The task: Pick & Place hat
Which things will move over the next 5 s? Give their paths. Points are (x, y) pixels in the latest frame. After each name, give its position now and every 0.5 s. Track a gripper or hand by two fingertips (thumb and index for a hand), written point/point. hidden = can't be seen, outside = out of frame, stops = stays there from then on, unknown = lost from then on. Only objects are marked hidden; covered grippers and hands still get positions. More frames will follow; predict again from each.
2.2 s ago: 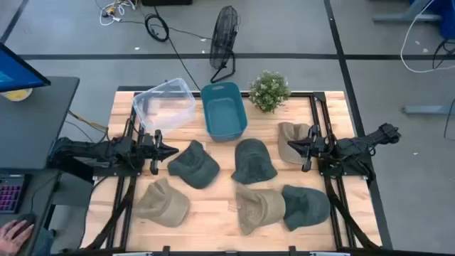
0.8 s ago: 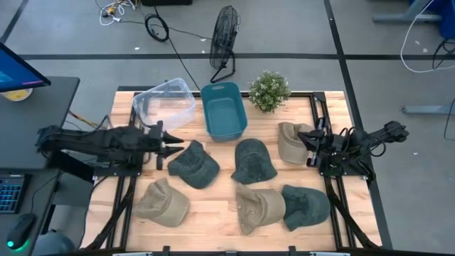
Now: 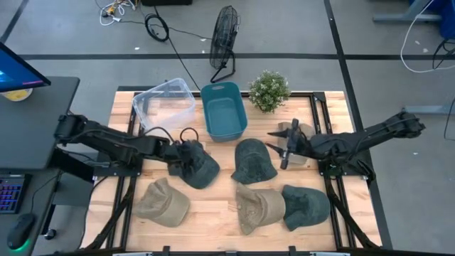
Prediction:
dark green cap: (194, 166) (195, 165) (194, 148) (179, 109) (160, 97) (163, 96) (168, 98) (169, 102) stops
robot's left gripper: (193, 161)/(196, 167) (194, 169)/(197, 173) (194, 159)/(194, 159) (180, 114)/(180, 114) (163, 102)/(163, 102) (166, 104)/(166, 104) (173, 107)/(173, 107) (171, 108)/(176, 112) (178, 106)/(183, 111) (199, 131)/(202, 138) (206, 140)/(209, 147)
robot's right gripper: (264, 143)/(267, 134) (263, 145)/(265, 135) (263, 145)/(265, 136) (263, 145)/(265, 136) (263, 145)/(265, 136) (263, 145)/(265, 136) (263, 145)/(265, 136) (263, 145)/(265, 136) (263, 145)/(265, 136) (261, 156)/(262, 147) (256, 157)/(258, 149)

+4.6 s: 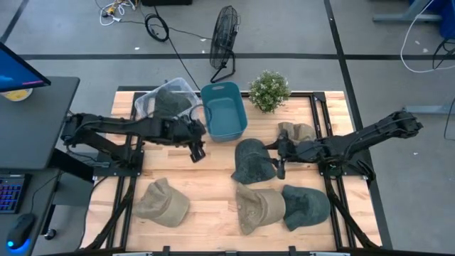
dark green cap: (253, 162) (252, 161) (247, 160) (236, 161) (233, 161) (232, 160) (222, 164) (193, 146) (173, 120) (168, 104) (169, 105)
robot's left gripper: (202, 136)/(205, 143) (207, 139)/(210, 147) (208, 139)/(211, 146) (219, 137)/(222, 144) (228, 150)/(230, 158) (225, 149)/(226, 155) (220, 155)/(220, 155) (195, 138)/(195, 139) (172, 103)/(172, 103) (165, 91)/(165, 91) (172, 92)/(172, 92)
robot's right gripper: (260, 158)/(261, 149) (256, 157)/(258, 149) (252, 153)/(253, 152) (238, 157)/(238, 156) (238, 152)/(238, 152) (237, 155)/(237, 155) (237, 159)/(239, 154) stops

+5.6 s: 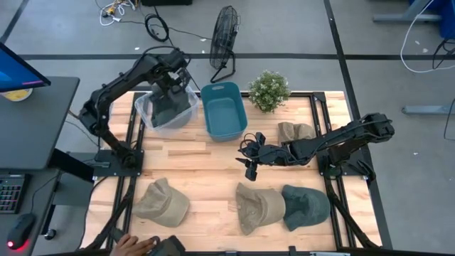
dark green cap: (305, 207) (305, 207) (305, 207) (305, 207) (305, 207) (305, 207) (305, 207) (305, 206) (305, 202) (295, 196) (264, 184)
tan cap: (259, 208) (259, 208) (259, 208) (259, 208) (259, 208) (259, 208) (259, 208) (259, 208) (259, 208) (253, 208) (231, 207)
hand on the left: (151, 252)/(155, 241) (147, 253)/(152, 242) (145, 254)/(148, 242) (145, 253)/(145, 242) outside outside outside outside outside outside outside
robot's left gripper: (177, 97)/(177, 98) (180, 99)/(179, 101) (180, 96)/(179, 102) (187, 88)/(189, 95) (206, 127)/(205, 132) (208, 147)/(208, 151) stops
robot's right gripper: (236, 159)/(238, 151) (236, 158)/(238, 151) (236, 158)/(238, 151) (236, 159)/(238, 151) (242, 162)/(243, 155) (255, 168)/(255, 159) (276, 187)/(274, 179) (290, 198)/(290, 191) (294, 192)/(295, 185) (286, 193)/(286, 192) (263, 169)/(263, 169)

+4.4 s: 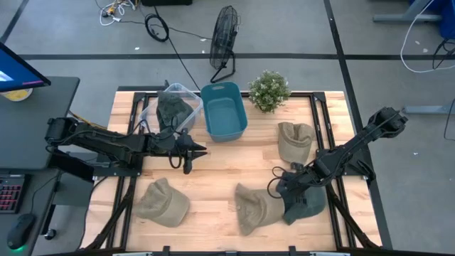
dark green cap: (301, 198) (267, 185) (253, 180) (238, 175) (226, 170) (224, 169) (223, 168) (223, 165) (221, 148) (188, 108) (189, 110)
tan cap: (258, 208) (232, 208) (227, 206) (222, 205) (218, 204) stops
robot's left gripper: (207, 149)/(207, 153) (207, 149)/(207, 153) (210, 145)/(210, 150) (213, 145)/(213, 156) (218, 146)/(218, 158) (219, 151)/(219, 162) (219, 155)/(219, 161) (218, 159)/(218, 160) (207, 145)/(207, 146) (171, 102)/(172, 102) (180, 103)/(180, 104)
robot's right gripper: (288, 191)/(288, 191) (264, 176)/(264, 176) (241, 154)/(241, 154) (224, 158)/(224, 158) (224, 158)/(224, 158) (219, 158)/(218, 157) (216, 160)/(216, 159) (220, 158)/(220, 153) (233, 166)/(233, 158) stops

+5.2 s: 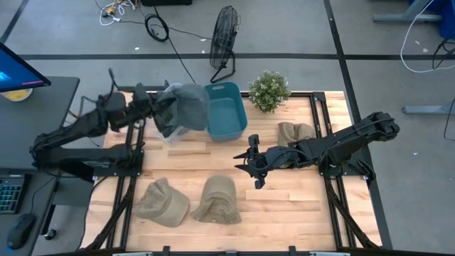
dark green cap: (186, 107) (176, 112) (177, 112) (175, 114) (177, 114) (175, 114) (175, 114) (174, 111) (175, 113) stops
robot's left gripper: (175, 97)/(175, 97) (170, 104)/(170, 105) (169, 104)/(169, 105) (167, 107)/(167, 107) (169, 99)/(169, 100) (168, 105)/(168, 107) (167, 98)/(169, 104) (167, 90)/(170, 97) (185, 107)/(185, 107) (177, 126)/(177, 127) (181, 120)/(181, 120)

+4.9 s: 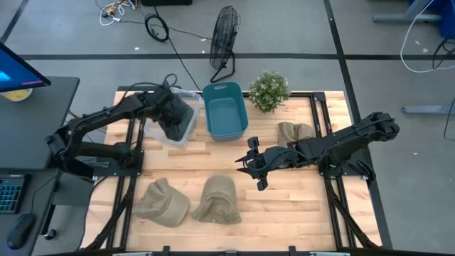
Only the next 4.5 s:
tan cap: (295, 142) (295, 142) (295, 142) (295, 142) (295, 142) (295, 142) (295, 143) (295, 143) (295, 144) (284, 151)
robot's left gripper: (180, 124)/(180, 124) (174, 102)/(174, 102) (171, 126)/(171, 126) (173, 124)/(173, 124) (186, 124)/(186, 124) (202, 136)/(202, 136) (207, 141)/(207, 141) stops
robot's right gripper: (237, 169)/(236, 162) (237, 169)/(236, 162) (237, 169)/(236, 162) (237, 169)/(236, 162) (242, 168)/(241, 161) (259, 148)/(260, 141) (277, 137)/(280, 131) (284, 137)/(288, 133) (286, 139)/(289, 136) (281, 148)/(281, 148)

